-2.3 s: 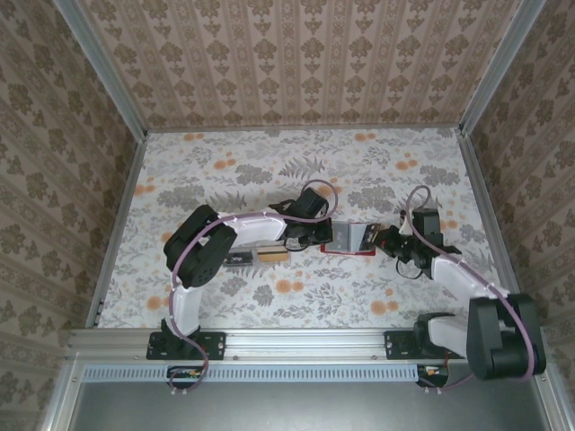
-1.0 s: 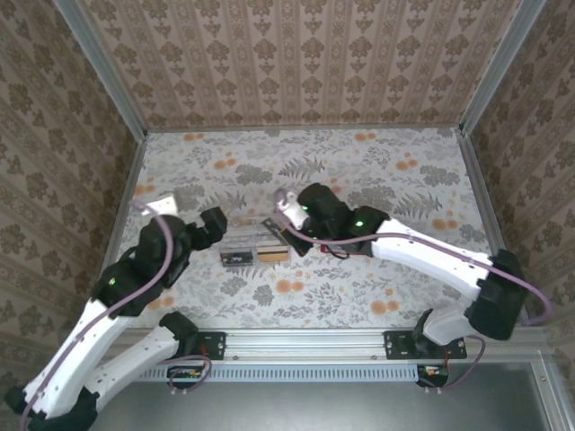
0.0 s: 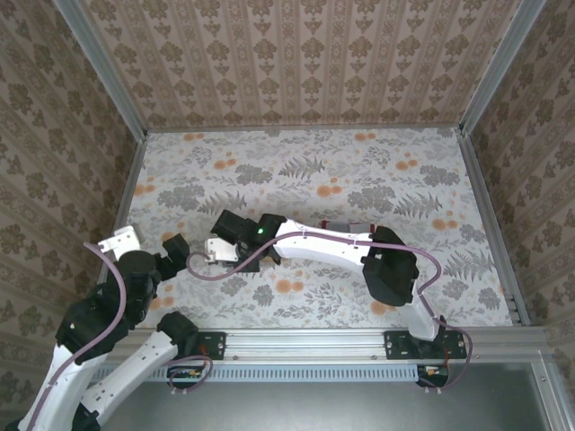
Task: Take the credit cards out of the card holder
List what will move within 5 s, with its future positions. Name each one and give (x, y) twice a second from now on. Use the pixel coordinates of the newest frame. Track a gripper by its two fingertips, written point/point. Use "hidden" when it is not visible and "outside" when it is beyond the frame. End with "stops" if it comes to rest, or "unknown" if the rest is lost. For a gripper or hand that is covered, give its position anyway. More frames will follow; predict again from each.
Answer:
robot's left gripper: (141, 252)/(176, 237) (125, 258)/(161, 240) (122, 259)/(158, 241) (123, 259)/(158, 241) (125, 260)/(160, 242) (127, 259)/(162, 242) (129, 259)/(164, 242) (149, 251)/(184, 238) (230, 232)/(258, 228) (300, 229)/(320, 229) (321, 237)/(335, 237)
robot's right gripper: (239, 258)/(239, 257) (240, 257)/(240, 256) (243, 255)/(243, 255) (241, 257)/(241, 256) (242, 254)/(242, 249) (239, 249)/(240, 238) (241, 246)/(242, 235) (250, 238)/(255, 226) (324, 219)/(333, 216) (367, 232)/(371, 233) (367, 239)/(370, 240)

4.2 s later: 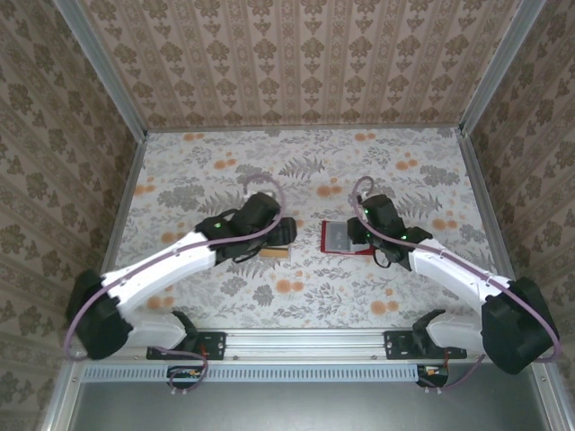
robot's left gripper: (265, 230)/(289, 228) (313, 233)/(329, 233) (326, 239)/(339, 238) (330, 241)/(343, 241) (335, 239)/(354, 238) (333, 238)/(361, 236) (335, 237)/(362, 235) (336, 237)/(362, 235) (339, 238)/(365, 236) (336, 238)/(363, 236) (331, 230)/(340, 230)
robot's right gripper: (350, 224)/(356, 224) (367, 236)/(371, 237) (368, 241)/(371, 242) (368, 241)/(372, 242) (369, 241)/(373, 242) (369, 240)/(376, 242) (373, 237)/(380, 240) (374, 243)/(379, 245) (374, 243)/(379, 245) (381, 234)/(389, 238) (370, 225)/(376, 228)

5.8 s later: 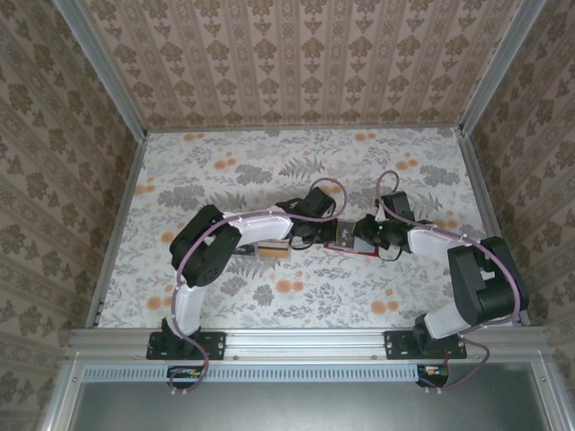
black credit card: (345, 234) (345, 233) (345, 233) (351, 233) (354, 233) (352, 235) (351, 236) (351, 236) (351, 235) (365, 238) (362, 232)
robot's left gripper: (331, 238)/(332, 238) (331, 239)/(332, 239) (331, 239)/(332, 239) (331, 239)/(331, 239) (330, 239)/(330, 239) (334, 228)/(339, 228) (338, 235)/(338, 235) (338, 235)/(338, 235) (337, 234)/(337, 234) (337, 234)/(337, 234) (322, 216)/(337, 216)
robot's right gripper: (355, 232)/(358, 233) (353, 235)/(356, 237) (350, 234)/(353, 236) (358, 235)/(359, 235) (364, 235)/(364, 235) (358, 238)/(358, 239) (356, 237)/(359, 240) (353, 236)/(357, 239) (357, 235)/(357, 236) (371, 241)/(371, 242) (375, 229)/(376, 229)

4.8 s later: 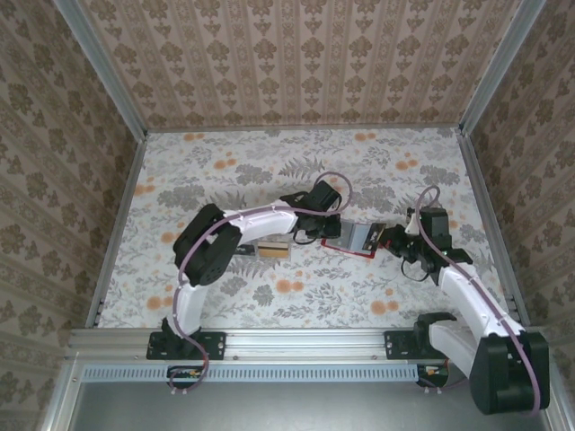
black credit card: (374, 237) (345, 224) (281, 223) (235, 233) hidden hidden hidden hidden hidden hidden (238, 250)
robot's left gripper: (333, 233)/(336, 233) (278, 202)/(310, 201) (190, 224)/(223, 216) (154, 244)/(188, 235) (140, 250)/(174, 239) (138, 252)/(173, 241) (129, 258)/(164, 247) (118, 263)/(152, 250) stops
robot's right gripper: (379, 237)/(380, 238) (351, 225)/(351, 225) (286, 221)/(286, 221) (238, 237)/(238, 237) (239, 246)/(239, 245) (242, 244)/(242, 244) (243, 242)/(243, 242) (239, 245)/(240, 244) (238, 246)/(238, 245) (240, 251)/(241, 244) (239, 249)/(241, 240)

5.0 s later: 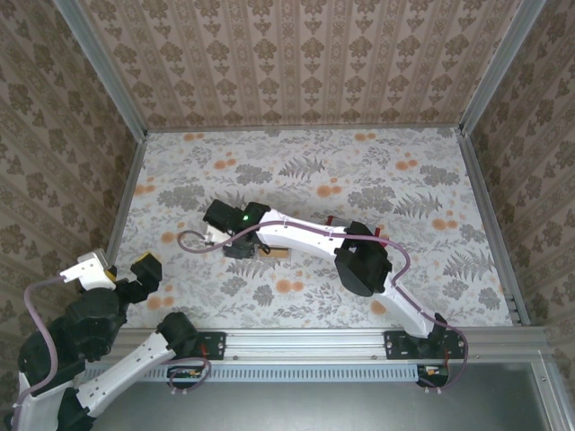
robot's left gripper: (115, 266)/(149, 253) (121, 263)/(155, 251) (161, 248)/(196, 240) (240, 233)/(271, 231) (297, 224)/(319, 224) (319, 234)/(336, 235) (324, 234)/(339, 235) (327, 239)/(340, 239) stops
robot's right gripper: (239, 249)/(241, 240) (254, 232)/(259, 223) (299, 210)/(309, 205) (352, 222)/(358, 223) (368, 236)/(373, 238) (370, 238)/(374, 241) stops

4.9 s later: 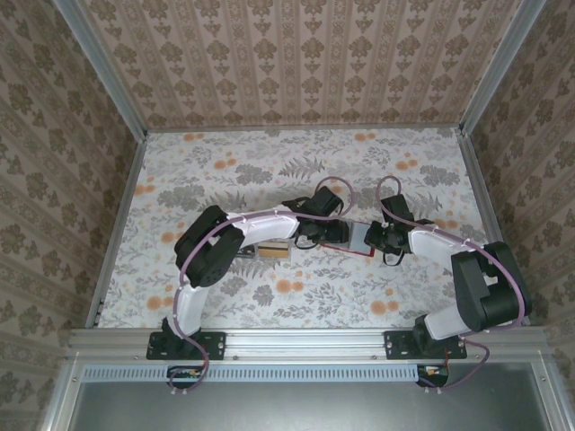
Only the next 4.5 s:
robot's left gripper: (330, 238)/(343, 238) (339, 237)/(353, 237) (348, 239)/(361, 238) (359, 242)/(372, 242) (338, 233)/(344, 233) (329, 232)/(329, 232) stops
robot's right gripper: (369, 240)/(375, 242) (369, 240)/(375, 242) (369, 240)/(375, 242) (388, 235)/(394, 239) (374, 231)/(379, 235) (350, 233)/(353, 234) (349, 235)/(352, 237) stops

